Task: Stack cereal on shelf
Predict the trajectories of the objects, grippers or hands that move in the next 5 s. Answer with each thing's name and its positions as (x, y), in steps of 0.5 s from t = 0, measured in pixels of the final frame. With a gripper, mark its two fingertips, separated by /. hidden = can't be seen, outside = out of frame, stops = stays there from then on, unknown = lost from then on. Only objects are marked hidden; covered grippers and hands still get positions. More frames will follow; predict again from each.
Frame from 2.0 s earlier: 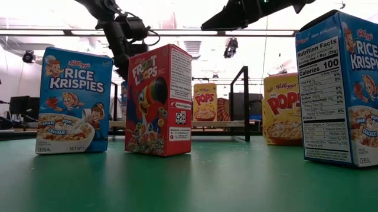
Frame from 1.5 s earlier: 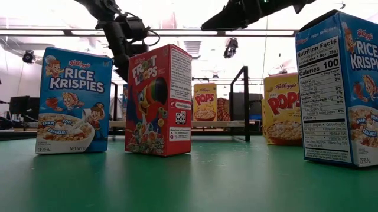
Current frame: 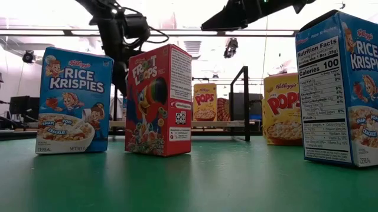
red Froot Loops box: (159, 101) (159, 101) (159, 101) (159, 101) (159, 101) (159, 101) (159, 101) (159, 101) (160, 101) (164, 89) (169, 74)
robot's left gripper: (126, 93)/(125, 94) (128, 91)/(127, 93) (127, 92)/(126, 93) (128, 77)/(127, 77) (120, 16)/(115, 12) outside (82, 5)/(73, 3) (82, 4)/(74, 1) (87, 4)/(80, 2) outside outside
robot's right gripper: (202, 26)/(201, 29) (202, 26)/(200, 29) (202, 26)/(200, 29) (201, 25)/(201, 31) (189, 19)/(191, 30) (197, 20)/(204, 35) (186, 33)/(196, 46) (160, 37)/(180, 51) (162, 66)/(180, 73) (166, 68)/(178, 72) (179, 38)/(184, 45)

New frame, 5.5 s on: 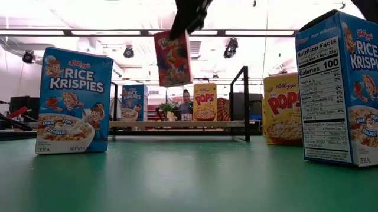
red Froot Loops box: (174, 58) (181, 89) (184, 102) (184, 102) (183, 102) (178, 100) (168, 96) (170, 100) stops
robot's right gripper: (172, 40)/(174, 44) (169, 54)/(170, 56) (172, 59)/(173, 61) (178, 74)/(179, 76) (178, 84)/(179, 85) (175, 85)/(176, 86) (166, 81)/(168, 82) (167, 84)/(170, 84) (166, 82)/(169, 82) (156, 66)/(158, 67) (166, 77)/(166, 77)

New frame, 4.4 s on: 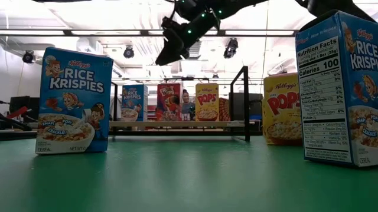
robot's right gripper: (157, 63)/(160, 65) (160, 74)/(160, 74) (178, 86)/(178, 86) (178, 86)/(179, 86) (178, 86)/(178, 86) (168, 85)/(168, 85) (162, 90)/(162, 90) (173, 72)/(173, 72) (169, 36)/(169, 36) (168, 13)/(168, 13) (168, 10)/(168, 10)

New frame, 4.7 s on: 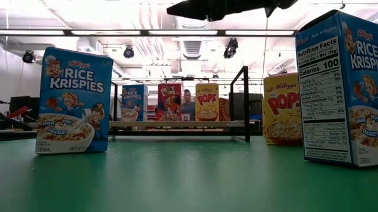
blue Rice Krispies box: (74, 102) (74, 102) (74, 102) (74, 102) (74, 102) (78, 99) (97, 83) (115, 67) (132, 72) (131, 93) (128, 98)
robot's left gripper: outside outside (93, 11)/outside (98, 24)/(106, 7) (90, 39)/(91, 28) (74, 75)/(71, 71) (76, 70)/(72, 68) (108, 41)/(100, 40) (133, 51)/(132, 53) (127, 79)/(129, 80) (128, 79)/(127, 81)
robot's right gripper: (168, 11)/(168, 11) (168, 11)/(168, 11) outside outside outside outside outside outside outside outside outside

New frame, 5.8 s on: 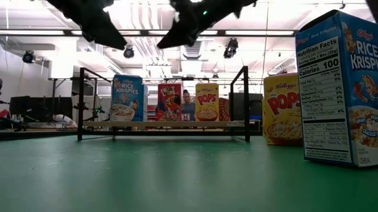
robot's left gripper: (123, 48)/(125, 44) (121, 51)/(121, 46) (114, 41)/(116, 36) (111, 40)/(114, 36) (111, 40)/(114, 36) (111, 38)/(114, 34) (111, 40)/(115, 35) stops
robot's right gripper: (158, 49)/(158, 49) (142, 71)/(142, 71) (145, 56)/(147, 58) (139, 46)/(145, 51) (135, 57)/(142, 61) (131, 62)/(135, 65) (129, 73)/(133, 76) (130, 81)/(134, 83) (131, 78)/(134, 80) stops

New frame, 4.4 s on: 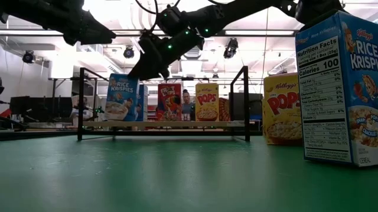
robot's left gripper: (111, 41)/(114, 37) (111, 41)/(114, 37) (111, 41)/(114, 37) (111, 42)/(114, 38) (111, 42)/(114, 38) (111, 42)/(114, 38) (111, 42)/(114, 38) (111, 42)/(114, 38) (111, 42)/(114, 38) (113, 46)/(116, 42) (120, 50)/(121, 48)
robot's right gripper: (130, 76)/(134, 80) (130, 76)/(135, 78) (128, 77)/(134, 79) (128, 77)/(134, 79) (127, 77)/(135, 80) (128, 63)/(136, 67) (120, 78)/(121, 78) (121, 90)/(121, 90) (126, 92)/(126, 92) (130, 77)/(130, 77) (158, 52)/(158, 52)

